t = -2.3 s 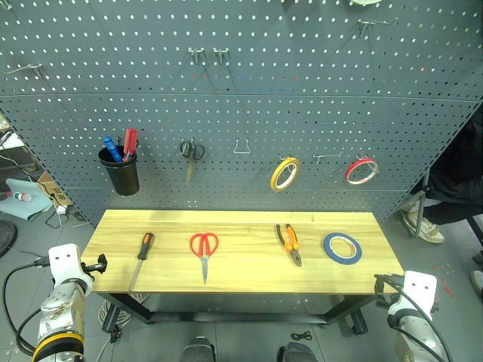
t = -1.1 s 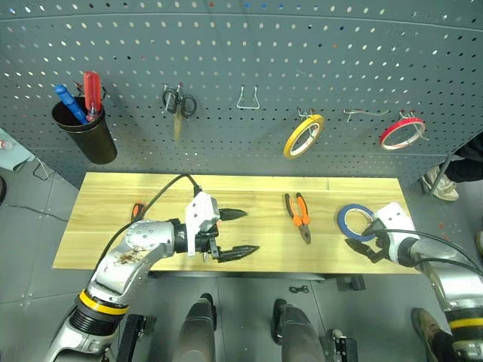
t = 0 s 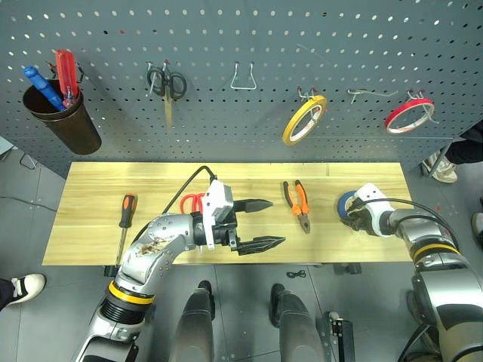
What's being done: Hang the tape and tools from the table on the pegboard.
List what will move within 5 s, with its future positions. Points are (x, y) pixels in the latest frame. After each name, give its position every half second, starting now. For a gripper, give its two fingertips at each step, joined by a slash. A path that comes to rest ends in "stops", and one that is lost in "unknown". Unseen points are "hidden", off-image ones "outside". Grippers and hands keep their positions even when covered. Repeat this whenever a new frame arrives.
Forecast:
blue tape roll: (356, 207) (378, 173) (390, 122) (369, 113) (347, 123) (347, 122) (355, 117) (355, 115) (355, 114) (357, 114) hidden
orange-handled pliers: (298, 205) (298, 206) (296, 207) (298, 208) (298, 208) (297, 206) (299, 204) (298, 202) (285, 174) (268, 96) (260, 18)
left gripper: (273, 204)/(286, 238) (278, 176)/(293, 204) (278, 150)/(294, 170) (272, 146)/(288, 164) (252, 169)/(265, 190) (219, 211)/(230, 237) (209, 213)/(222, 236) (206, 204)/(220, 226) (198, 187)/(212, 207) (185, 147)/(198, 159) (176, 99)/(188, 101)
right gripper: (340, 219)/(353, 203) (359, 189)/(369, 180) (363, 143)/(373, 138) (347, 149)/(367, 137) (322, 182)/(350, 164) (294, 198)/(308, 181) (288, 201)/(300, 178) (285, 201)/(295, 182) (275, 179)/(288, 163) (255, 101)/(276, 89) (236, 6)/(266, 1)

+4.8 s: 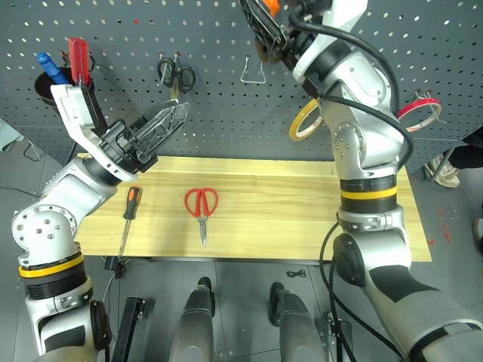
blue tape roll: hidden (362, 116) (365, 116) (365, 116) (359, 114) (352, 112) (347, 111) (349, 112) (354, 121) (347, 132) (345, 133)
orange-handled pliers: (264, 11) (255, 32) (257, 53) (262, 54) (255, 54) (247, 54) (241, 54) (244, 54) (255, 64) (255, 79) (253, 81)
red-handled scissors: (202, 212) (202, 212) (204, 211) (205, 211) (201, 212) (198, 212) (195, 210) (191, 187) (179, 140) (175, 113) (184, 119)
left gripper: (177, 101)/(189, 104) (175, 95)/(187, 97) (175, 108)/(189, 111) (182, 174)/(205, 186) (185, 194)/(204, 202) (188, 214)/(204, 218) (189, 227)/(201, 229) (182, 207)/(187, 208) (167, 168)/(173, 170) (165, 147)/(171, 148) (170, 154)/(182, 158)
right gripper: (241, 0)/(267, 0) (229, 23)/(267, 10) (237, 69)/(278, 47) (277, 128)/(301, 94) (278, 160)/(296, 124) (278, 192)/(291, 155) (278, 217)/(287, 179) (273, 205)/(285, 167) (261, 170)/(278, 127) (259, 160)/(277, 117) (262, 161)/(279, 120)

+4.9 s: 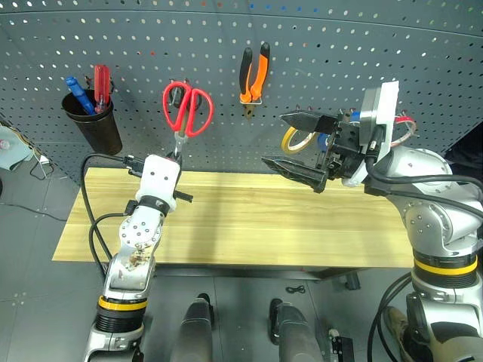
blue tape roll: (346, 133) (343, 132) (352, 124) (358, 116) (360, 110) (362, 105) hidden hidden (352, 126) stops
orange-handled pliers: (254, 81) (251, 81) (257, 68) (258, 55) (256, 47) (255, 38) (275, 69) (268, 65) (258, 64) (261, 64) (263, 65)
red-handled scissors: (185, 121) (182, 114) (182, 103) (180, 92) (176, 85) (173, 78) (197, 93) (189, 94) (183, 96) (185, 95) (187, 95)
orange and black screwdriver: hidden hidden (134, 219) (135, 201) (138, 180) (140, 160) (99, 54) (91, 26) (80, 39) (84, 60) (88, 81)
left gripper: (174, 152)/(180, 153) (155, 165)/(189, 177) (103, 181)/(143, 192) (110, 168)/(144, 176) (122, 154)/(147, 160) (134, 140)/(149, 145) (82, 23)/(94, 21) (73, 0)/(85, 0) (60, 11)/(72, 8) (49, 14)/(78, 14) (37, 17)/(84, 19)
right gripper: (262, 158)/(279, 116) (263, 172)/(280, 134) (219, 206)/(233, 169) (218, 194)/(233, 157) (222, 177)/(238, 141) (226, 161)/(243, 124) (217, 44)/(244, 14) (224, 46)/(254, 16) (232, 62)/(262, 33) (233, 68)/(263, 37) (234, 74)/(263, 40)

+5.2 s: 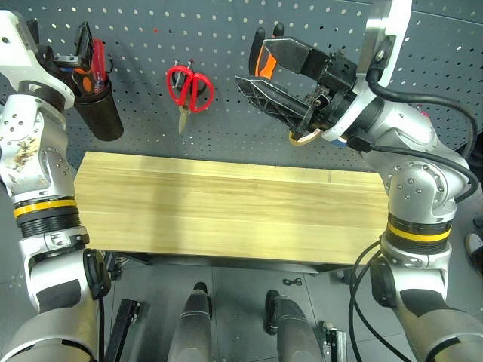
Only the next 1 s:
orange and black screwdriver: (90, 89) (103, 88) (112, 90)
left gripper: (32, 19)/(86, 22) (100, 93)/(142, 104) (185, 196)/(209, 213)
right gripper: (235, 77)/(263, 41) (258, 148)/(285, 120) (289, 219)/(314, 202)

